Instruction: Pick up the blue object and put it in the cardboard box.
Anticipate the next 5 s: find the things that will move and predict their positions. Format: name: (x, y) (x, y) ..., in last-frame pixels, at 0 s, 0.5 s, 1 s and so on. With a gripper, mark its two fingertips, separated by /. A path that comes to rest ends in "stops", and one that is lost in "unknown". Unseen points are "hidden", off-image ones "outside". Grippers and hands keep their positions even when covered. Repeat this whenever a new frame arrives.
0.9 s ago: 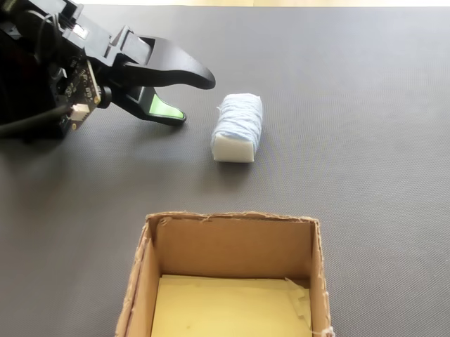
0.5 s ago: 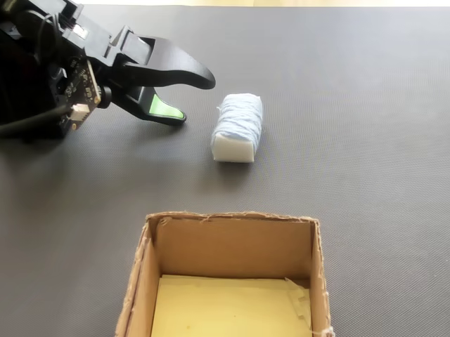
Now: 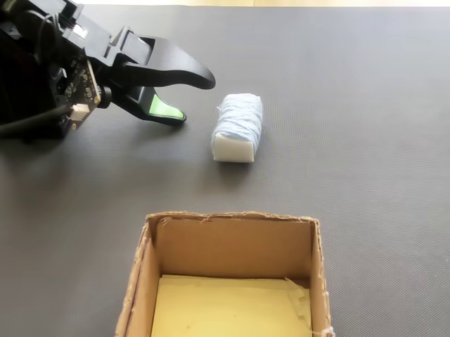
blue yarn-wrapped foam block: (238, 128) (238, 128) (238, 128) (238, 128) (238, 128) (238, 128) (238, 128) (240, 130) (242, 129) (240, 112) (219, 96)
black robot gripper: (213, 84)/(184, 119) (213, 84)/(184, 119) (213, 84)/(184, 119) (213, 85)/(184, 119) (225, 75)/(198, 113) (237, 62)/(206, 101) (248, 98)/(203, 121) (272, 115)/(222, 132) (267, 122)/(229, 131) (262, 100)/(229, 117) (244, 81)/(212, 104)

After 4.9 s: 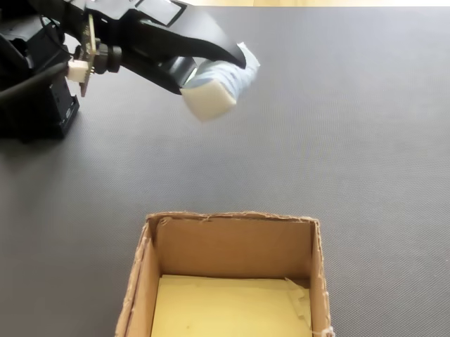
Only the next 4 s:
blue yarn-wrapped foam block: (220, 81) (215, 153) (202, 218) (242, 290) (276, 336) stops
black robot gripper: (244, 65)/(212, 91) (243, 143)/(212, 154) (232, 213)/(203, 210) (255, 148)/(231, 175) (285, 51)/(263, 106) (260, 53)/(234, 102) (227, 71)/(199, 111) (215, 81)/(186, 119) (214, 82)/(184, 119)

